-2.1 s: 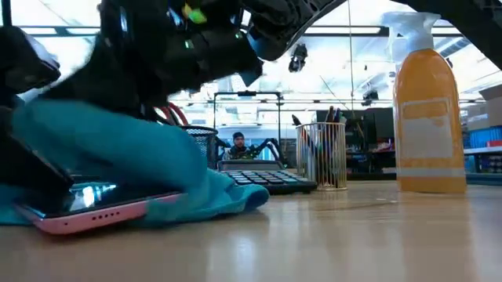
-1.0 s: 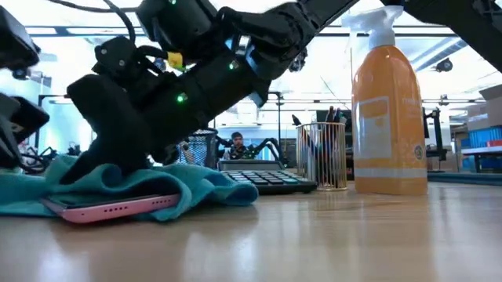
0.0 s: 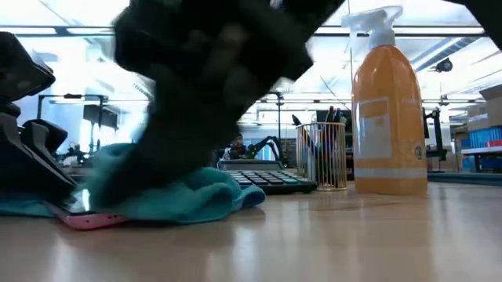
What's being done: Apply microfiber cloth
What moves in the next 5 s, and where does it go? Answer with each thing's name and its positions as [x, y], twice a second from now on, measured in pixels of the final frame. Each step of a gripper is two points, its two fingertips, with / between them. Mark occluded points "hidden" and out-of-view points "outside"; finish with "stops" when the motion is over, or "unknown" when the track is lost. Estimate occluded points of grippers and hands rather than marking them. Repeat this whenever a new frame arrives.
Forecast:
teal microfiber cloth: [141, 189] [158, 180] [163, 177] [169, 178] [171, 171] [173, 177] [177, 175] [168, 180] [160, 185] [152, 188] [148, 188]
pink smartphone: [115, 208] [113, 204] [112, 204] [139, 203] [144, 204] [144, 204] [144, 204] [174, 213] [247, 236] [321, 251] [395, 235]
left gripper: [66, 197]/[77, 188] [49, 186]/[60, 179] [52, 182]/[63, 175] [67, 195]/[79, 187] [50, 188]/[62, 183] [78, 190]/[90, 184] [79, 195]/[89, 189] [73, 196]/[83, 191] [67, 197]/[78, 193] [59, 198]/[71, 195] [40, 197]/[51, 194]
right gripper: [96, 201]/[107, 207] [197, 162]/[205, 166] [210, 121]/[217, 125] [125, 129]/[155, 141] [58, 103]/[91, 132] [130, 139]/[151, 152] [121, 123]/[135, 134] [72, 149]/[94, 165] [143, 199]/[165, 204] [221, 236]/[245, 233] [327, 220]/[364, 223]

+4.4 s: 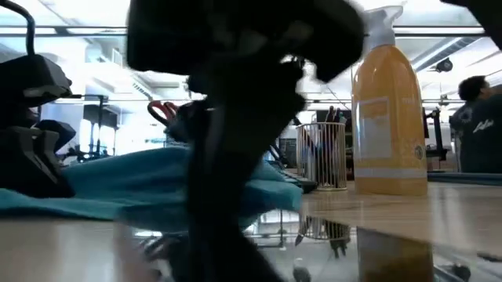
teal microfiber cloth: [153, 188] [149, 188] [145, 187] [145, 188] [145, 188] [145, 188] [145, 188] [145, 188] [145, 190] [98, 178] [118, 90]
pink smartphone: [306, 255] [380, 238] [455, 222] [475, 211] [496, 201] hidden hidden hidden hidden hidden hidden
left gripper: [63, 198]/[74, 195] [44, 197]/[55, 194] [25, 196]/[36, 193] [22, 194]/[33, 191] [19, 193]/[30, 189] [19, 193]/[30, 189] [87, 166]/[95, 161] [155, 139]/[161, 132] [175, 183]/[184, 175] [129, 178]/[137, 172] [136, 60]/[142, 55]
right gripper: [200, 239]/[221, 235] [305, 223]/[340, 225] [411, 207]/[460, 215] [455, 198]/[481, 205] [498, 190]/[500, 196] outside outside [377, 91]/[385, 88] [322, 80]/[330, 84] [338, 68]/[347, 72] [349, 58]/[359, 63]

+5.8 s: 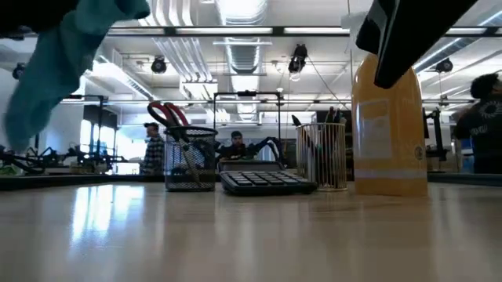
teal microfiber cloth: [59, 59] [17, 74] [39, 81] [35, 121] [28, 153] [24, 160] [24, 160] [27, 156] [32, 166] [31, 170] [39, 169]
left gripper: [80, 9]/[86, 4] [20, 20]/[27, 14] [13, 46]/[21, 40] [9, 72]/[18, 66] [4, 90]/[9, 85] [0, 103]/[7, 98] [0, 96]/[2, 90] [0, 103]/[6, 98] [0, 134]/[11, 129] [0, 157]/[9, 152] [13, 172]/[26, 169]
right gripper: [375, 84]/[387, 89] [373, 86]/[384, 91] [331, 63]/[373, 64] [315, 65]/[367, 61] [310, 70]/[363, 62] [307, 72]/[361, 61] [302, 71]/[358, 60] [299, 71]/[356, 60] [297, 72]/[356, 60] [295, 72]/[355, 61] [292, 72]/[352, 62]

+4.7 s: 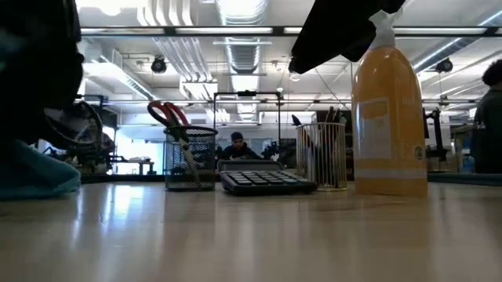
teal microfiber cloth: [30, 171] [45, 168] [49, 168] stops
orange spray bottle: [387, 108] [387, 108] [387, 108] [387, 108] [387, 108] [393, 110] [404, 112] [404, 112] [404, 112] [404, 112] [395, 110]
left gripper: [0, 164]/[8, 161] [22, 177]/[38, 174] [25, 177]/[36, 171] [72, 139]/[81, 135] [94, 106]/[113, 96] [85, 88]/[118, 62] [85, 85]/[114, 46] [85, 87]/[113, 51] [84, 90]/[112, 55] [83, 94]/[111, 60] [83, 95]/[111, 61]
right gripper: [295, 72]/[355, 62] [290, 71]/[351, 62] [287, 57]/[344, 52] [286, 41]/[337, 38] [295, 43]/[340, 40] [314, 57]/[354, 63] [322, 49]/[363, 75] outside outside [417, 23]/[450, 36] [407, 29]/[441, 62]

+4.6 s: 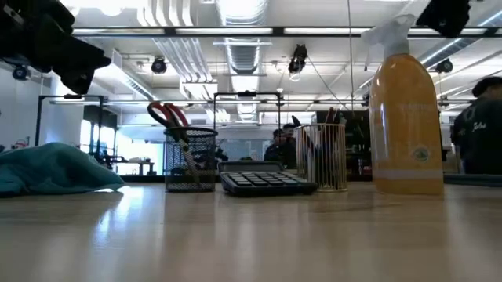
orange spray bottle: [404, 112] [393, 109] [381, 106] [373, 92] stops
left gripper: [83, 95]/[111, 61] [83, 95]/[111, 61] [83, 95]/[111, 61] [84, 92]/[111, 57] [89, 98]/[116, 62] [92, 99]/[115, 61] [96, 100]/[115, 61] [98, 101]/[115, 60] [99, 103]/[116, 64] [101, 106]/[118, 71] [102, 109]/[120, 80]
right gripper: [417, 23]/[450, 36] [404, 30]/[439, 68] [391, 37]/[428, 100] [384, 20]/[424, 78] [392, 43]/[420, 89] [395, 46]/[420, 90] [397, 49]/[420, 92] [399, 51]/[421, 93] [402, 60]/[423, 99] stops

